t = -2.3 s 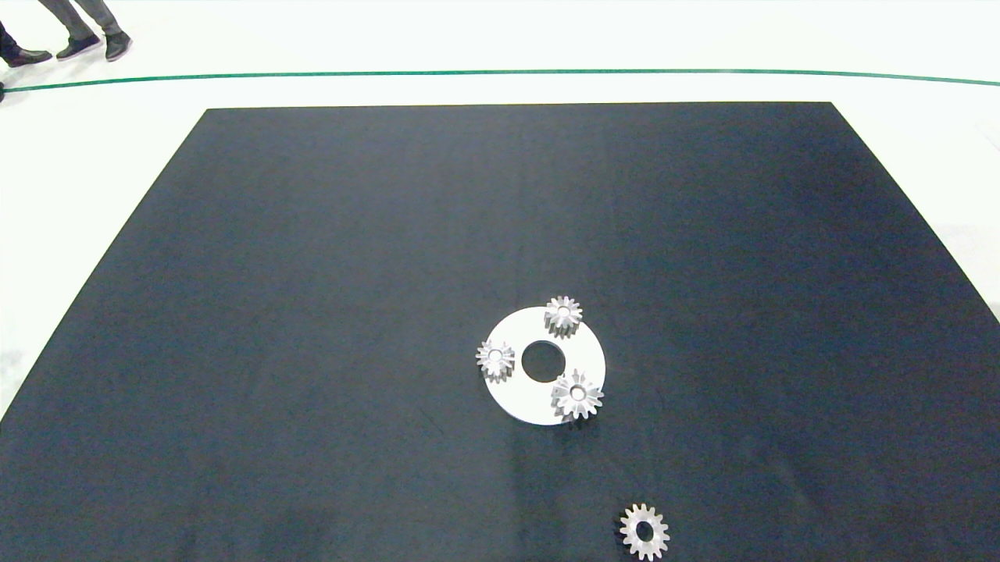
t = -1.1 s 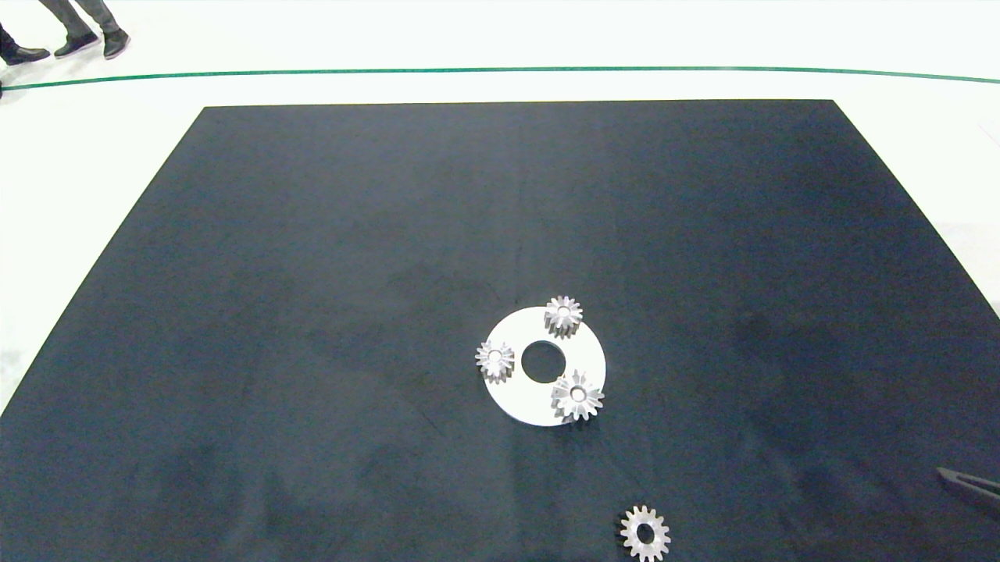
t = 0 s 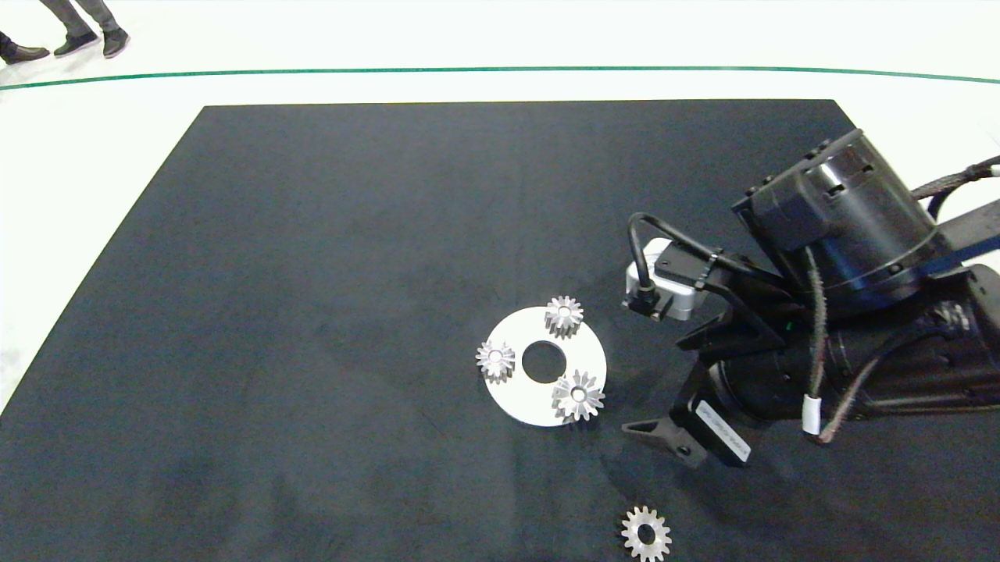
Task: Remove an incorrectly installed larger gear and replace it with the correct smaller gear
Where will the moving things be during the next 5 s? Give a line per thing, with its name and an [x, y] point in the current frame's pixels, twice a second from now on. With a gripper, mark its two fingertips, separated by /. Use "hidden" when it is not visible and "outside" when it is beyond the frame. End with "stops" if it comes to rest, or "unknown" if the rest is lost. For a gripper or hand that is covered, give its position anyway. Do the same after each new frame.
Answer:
larger silver gear: [578, 395] [578, 395] [578, 395] [578, 395] [578, 395] [579, 395] [608, 401] [643, 408] [678, 416] [685, 426] [688, 433]
robot's right gripper: [627, 423]/[680, 340] [553, 423]/[608, 344] [545, 420]/[591, 356] [555, 419]/[593, 366] [565, 416]/[594, 373] [576, 416]/[598, 384] [578, 410]/[592, 389] [590, 398]/[597, 388] [683, 429]/[689, 420] [663, 477]/[719, 403] [674, 494]/[730, 409]

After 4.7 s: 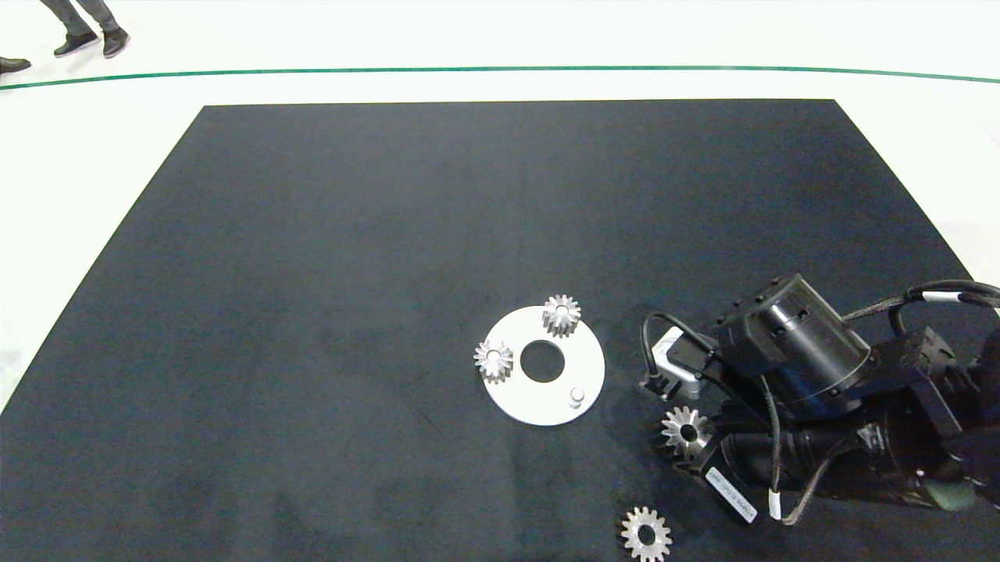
smaller silver gear: [645, 534] [645, 534] [645, 534] [645, 534] [645, 534] [645, 533] [641, 524] [618, 473] [595, 423] [580, 389] [579, 391]
robot's right gripper: [666, 474]/[723, 400] [676, 545]/[730, 442] outside/[694, 493] outside/[676, 510] [631, 555]/[662, 497] [628, 548]/[652, 505] [630, 543]/[645, 515] [612, 472]/[628, 448] [582, 400]/[599, 379] [570, 397]/[586, 379] [574, 399]/[590, 381]

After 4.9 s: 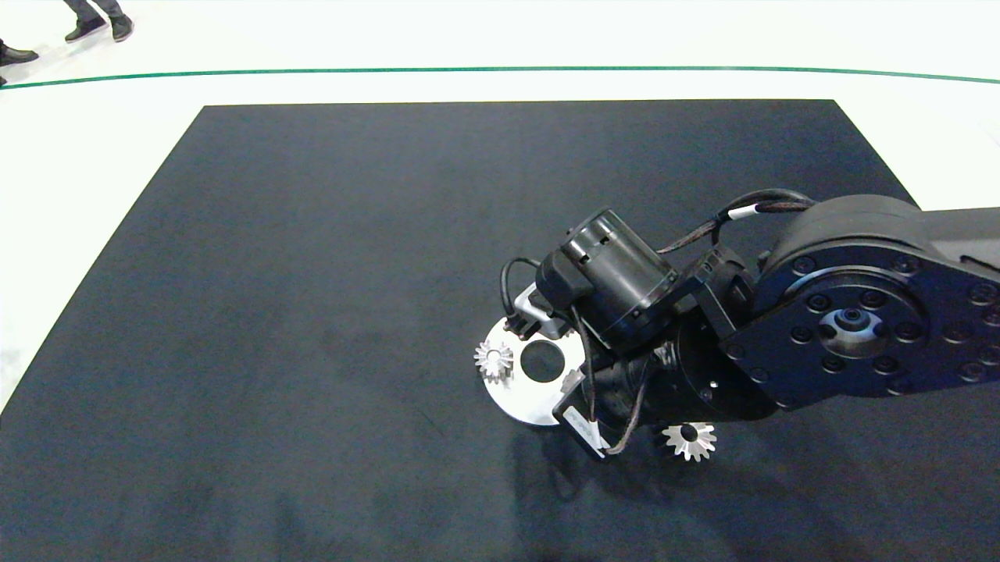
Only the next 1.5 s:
robot's right gripper: [574, 398]/[590, 380] [566, 397]/[582, 379] [543, 427]/[606, 358] [617, 337]/[710, 279]

